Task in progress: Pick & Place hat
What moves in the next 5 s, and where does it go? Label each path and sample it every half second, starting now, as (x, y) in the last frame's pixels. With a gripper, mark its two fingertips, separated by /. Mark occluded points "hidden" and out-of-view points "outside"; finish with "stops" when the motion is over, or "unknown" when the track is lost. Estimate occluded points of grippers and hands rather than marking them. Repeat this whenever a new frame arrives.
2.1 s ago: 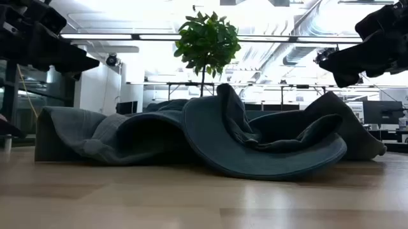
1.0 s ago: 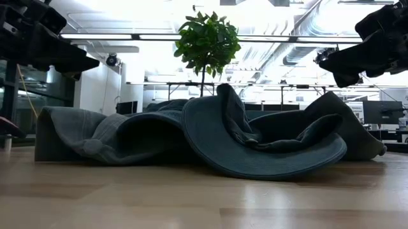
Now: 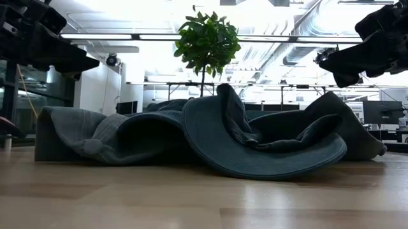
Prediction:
blue baseball cap: (152, 125) (152, 125) (152, 125) (152, 125) (152, 125) (152, 125) (152, 125) (152, 125) (156, 125) (165, 118) (173, 107)
grey baseball cap: (94, 138) (94, 138) (94, 138) (94, 138) (94, 138) (94, 138) (94, 138) (94, 138) (94, 138) (89, 138) (80, 138)
robot's left gripper: (97, 65)/(85, 56) (98, 62)/(85, 52) (103, 45)/(93, 32) (126, 54)/(127, 43) (115, 87)/(124, 75) (107, 113)/(119, 101) (89, 126)/(104, 114) (88, 132)/(105, 120) (113, 128)/(127, 115) (125, 123)/(132, 115) (138, 106)/(139, 105)

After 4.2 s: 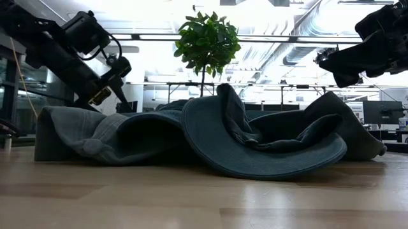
blue baseball cap: (159, 125) (168, 113) (177, 102) (185, 87) (190, 61) (190, 58) (190, 57) (190, 57) (192, 53) (193, 49) (193, 47)
grey baseball cap: (94, 138) (85, 138) (76, 138) (69, 137) stops
robot's left gripper: (121, 126)/(134, 112) (132, 114)/(133, 113) (145, 94)/(145, 94) (148, 61)/(148, 61) (148, 37)/(148, 36) (147, 33)/(147, 33) (147, 33)/(147, 32) (147, 33)/(147, 32) (147, 33)/(147, 32) (148, 30)/(148, 29) (149, 25)/(149, 24)
robot's right gripper: (328, 59)/(320, 65) (328, 59)/(320, 65) (328, 59)/(320, 65) (328, 59)/(320, 65) (328, 59)/(320, 65) (324, 48)/(317, 55) (311, 52)/(310, 64) (302, 64)/(303, 76) (285, 51)/(288, 82) (236, 54)/(245, 86) (207, 31)/(211, 64)

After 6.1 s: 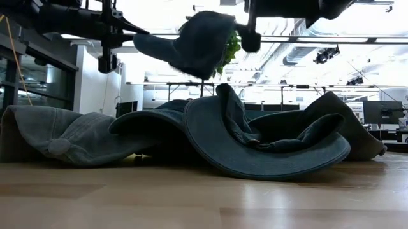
blue baseball cap: (192, 45) (195, 41) (197, 40) (198, 38) (201, 37) (209, 38) (242, 50) (274, 61) (273, 77) (272, 92) (272, 108)
robot's left gripper: (149, 35)/(149, 34) (151, 27)/(151, 26) (153, 29)/(153, 29) (154, 25)/(154, 24) (154, 29)/(154, 22) (150, 22)/(148, 8) (149, 26)/outside (149, 26)/outside (149, 26)/outside (149, 27)/outside (149, 30)/(147, 3)
robot's right gripper: outside/(213, 20) outside/(213, 27) (212, 1)/(214, 25) (214, 17)/(214, 18) (214, 14)/(214, 15) (224, 15)/(224, 15) (251, 28)/(251, 28) (268, 37)/(268, 37) (265, 45)/(265, 45) (258, 71)/(258, 71) (257, 91)/(257, 91)

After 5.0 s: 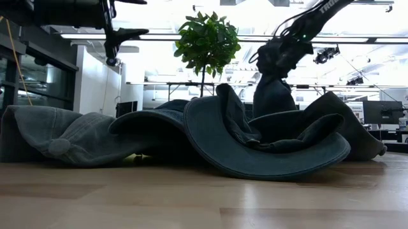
blue baseball cap: (272, 108) (271, 113) (270, 117) (270, 120) stops
robot's left gripper: (149, 30)/(147, 3) (149, 32)/(148, 5) (148, 34)/(148, 8) (148, 34)/(148, 8) (148, 34)/(148, 8) (148, 34)/(148, 8) (148, 37)/(148, 11) (147, 48)/(148, 22) (162, 64)/(167, 37) (179, 68)/(187, 41) (188, 66)/(194, 39)
robot's right gripper: (257, 91)/(257, 91) (259, 99)/(259, 99) (262, 103)/(262, 103) (276, 118)/(276, 118) (273, 116)/(275, 117) (277, 99)/(286, 104) (280, 65)/(287, 73) (284, 43)/(287, 54) (297, 52)/(299, 62) (315, 61)/(317, 75) (325, 58)/(325, 75)

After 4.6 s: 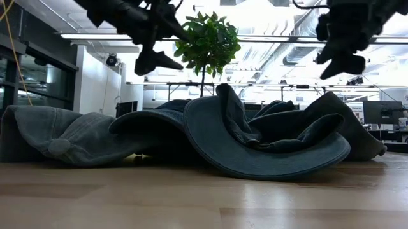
dark teal baseball cap: (264, 135) (264, 135) (264, 135) (264, 135) (266, 135) (267, 134) (272, 128) (280, 116) (245, 79) (219, 60) (221, 48)
robot's left gripper: (183, 66)/(191, 40) (187, 71)/(195, 44) (177, 87)/(193, 57) (184, 94)/(205, 62) (186, 107)/(212, 74) (191, 124)/(224, 99) (210, 110)/(216, 106) (213, 102)/(214, 102) (199, 54)/(200, 54) (183, 44)/(183, 44) (191, 29)/(192, 29)
robot's right gripper: (319, 63)/(321, 78) (325, 58)/(325, 75) (325, 58)/(325, 75) (326, 59)/(325, 75) (325, 59)/(324, 75) (325, 59)/(325, 75) (327, 60)/(326, 76) (327, 59)/(326, 76) (328, 53)/(326, 72) (304, 25)/(298, 43) (279, 20)/(283, 42)

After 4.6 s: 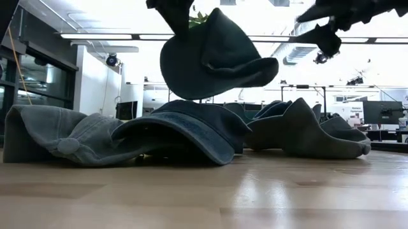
dark teal baseball cap: (214, 58) (223, 46) (231, 34) (237, 31) (242, 30) (248, 34) (255, 41) (261, 47) (280, 46) (296, 52) (291, 60)
robot's left gripper: (185, 42)/(185, 42) (194, 24)/(194, 24) (204, 10)/(204, 10) (211, 5)/(211, 5) (216, 5)/(216, 5) (222, 8)/(222, 9) (233, 13)/(235, 15) (201, 21)/(209, 21) (170, 33)/(176, 31) (161, 51)/(168, 42) (164, 51)/(169, 35)
robot's right gripper: (296, 22)/(294, 40) (275, 13)/(278, 35) (272, 0)/(272, 22) (265, 12)/(268, 33) (265, 13)/(266, 29) (266, 18)/(266, 19) (266, 18)/(266, 18) (267, 16)/(267, 16) (280, 14)/(280, 14) (291, 25)/(291, 25) (270, 48)/(270, 48)

